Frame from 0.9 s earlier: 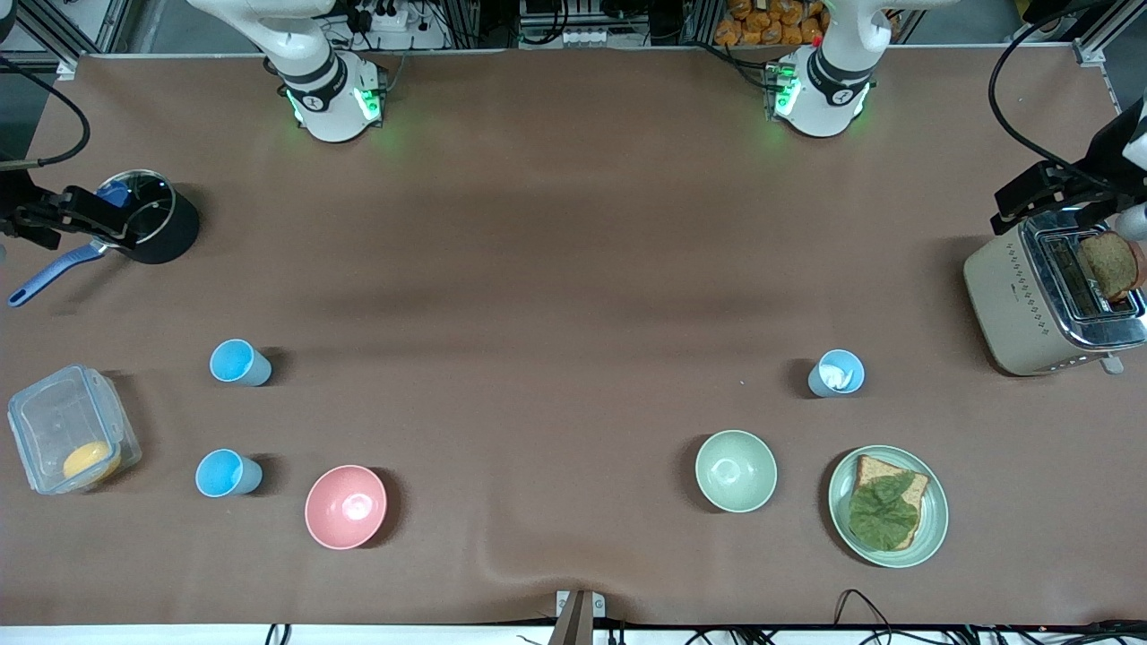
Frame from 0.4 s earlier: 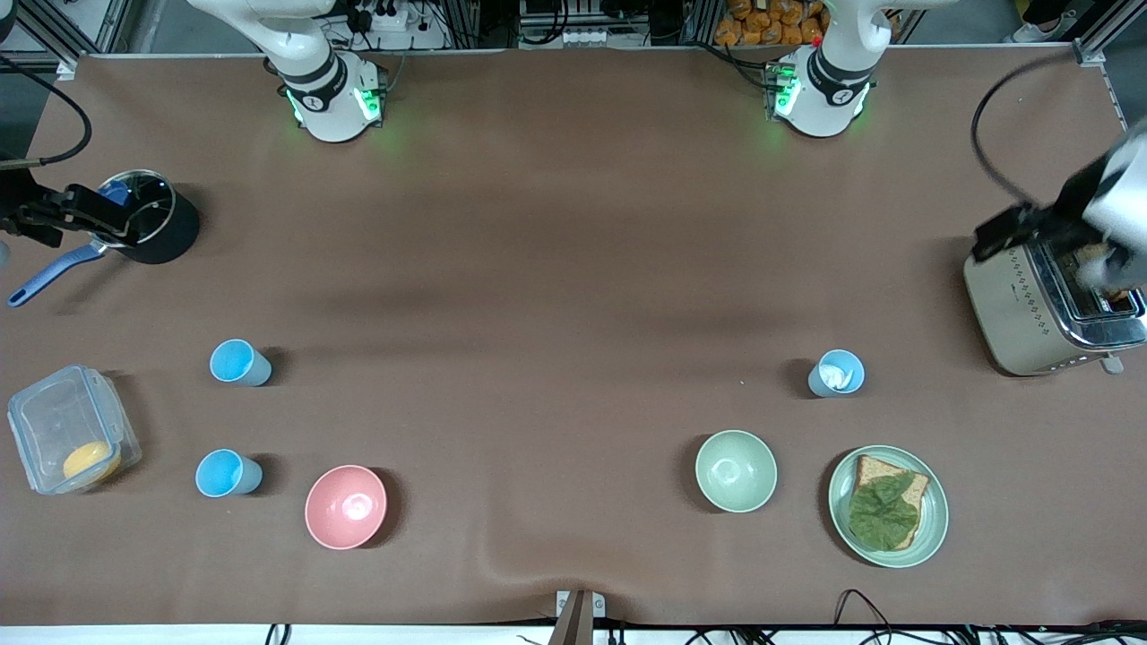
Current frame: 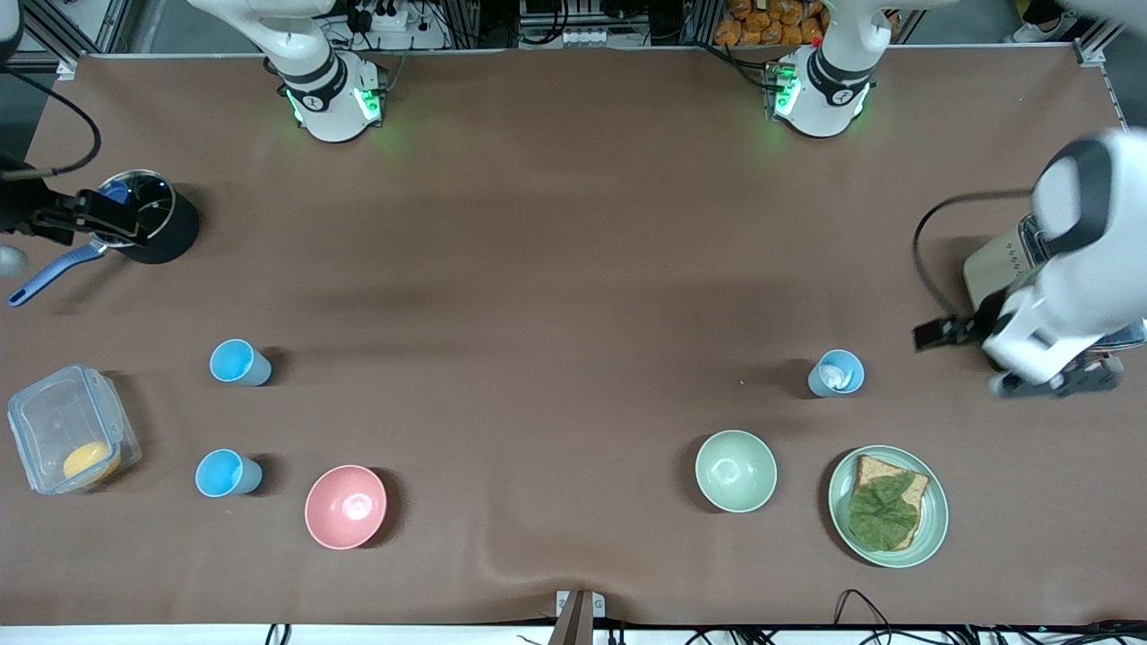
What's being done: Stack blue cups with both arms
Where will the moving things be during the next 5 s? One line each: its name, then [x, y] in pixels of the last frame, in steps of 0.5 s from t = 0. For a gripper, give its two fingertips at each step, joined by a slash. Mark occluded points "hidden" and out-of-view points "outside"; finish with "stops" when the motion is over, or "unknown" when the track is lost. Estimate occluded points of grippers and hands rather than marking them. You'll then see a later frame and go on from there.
blue cup: [240, 364] [240, 364] [240, 364] [240, 364] [240, 364] [240, 364] [243, 357] [245, 352] [272, 340] [350, 332] [476, 325]
blue cup with white contents: [835, 374] [835, 374] [835, 374] [826, 373] [735, 362] [604, 330] [563, 324] stops
robot's left gripper: [921, 345]/[982, 340] [871, 369]/[923, 364] [852, 374]/[888, 370] [847, 371]/[853, 370] [749, 358]/[750, 358] [604, 317]/[605, 316] [577, 316]/[578, 316] [565, 336]/[589, 321] [683, 346]/[731, 319] [844, 332]/[900, 313] [914, 278]/[980, 261]
robot's right gripper: [76, 239]/[145, 240] [123, 276]/[177, 281] [171, 317]/[221, 321] [186, 340]/[234, 343] [190, 348]/[237, 352] [210, 354]/[240, 356] [227, 356]/[231, 356] [229, 354]/[231, 354] [216, 332]/[219, 332] [341, 327]/[344, 328] [465, 318]/[467, 319]

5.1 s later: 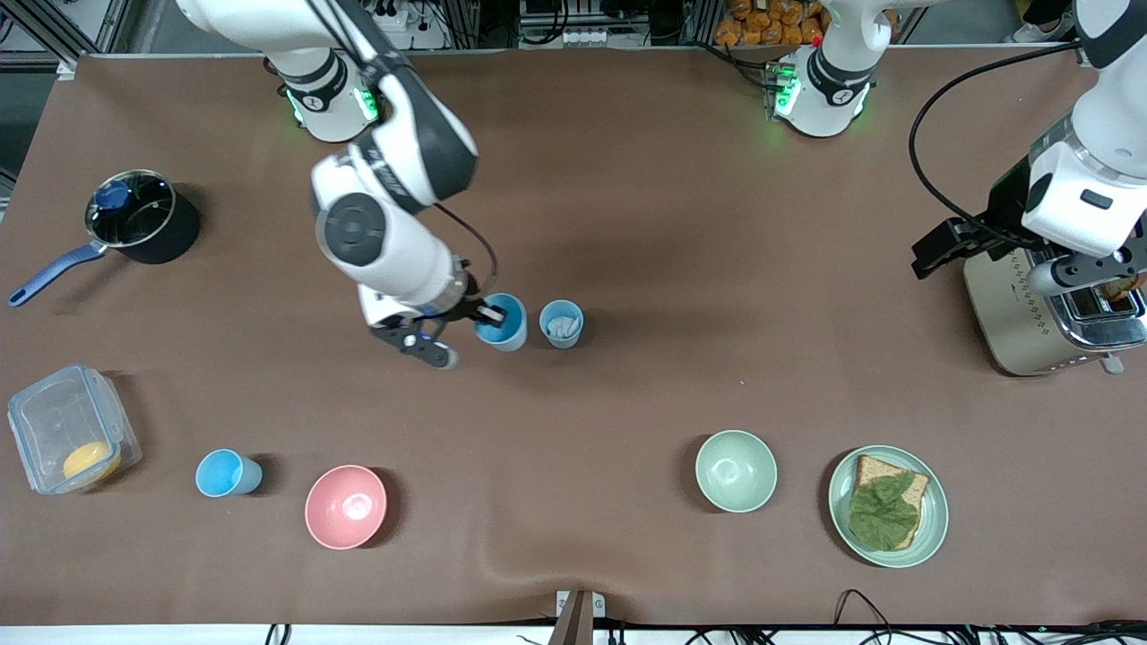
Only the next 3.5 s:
blue cup: [502, 322] [549, 321] [559, 321] stops
robot's left gripper: [919, 273]/[986, 255] [926, 261]/[993, 243] [963, 249]/[1033, 232] [960, 241]/[1030, 224] [957, 241]/[1026, 224] [952, 241]/[1021, 225] [957, 248]/[1026, 232] [965, 253]/[1035, 236]
robot's right gripper: [485, 317]/[488, 318] [531, 312]/[533, 313] [543, 311]/[545, 312] [542, 307]/[544, 309] [549, 300]/[551, 301] [542, 303]/[546, 306] [508, 303]/[543, 327] [359, 317]/[412, 335]

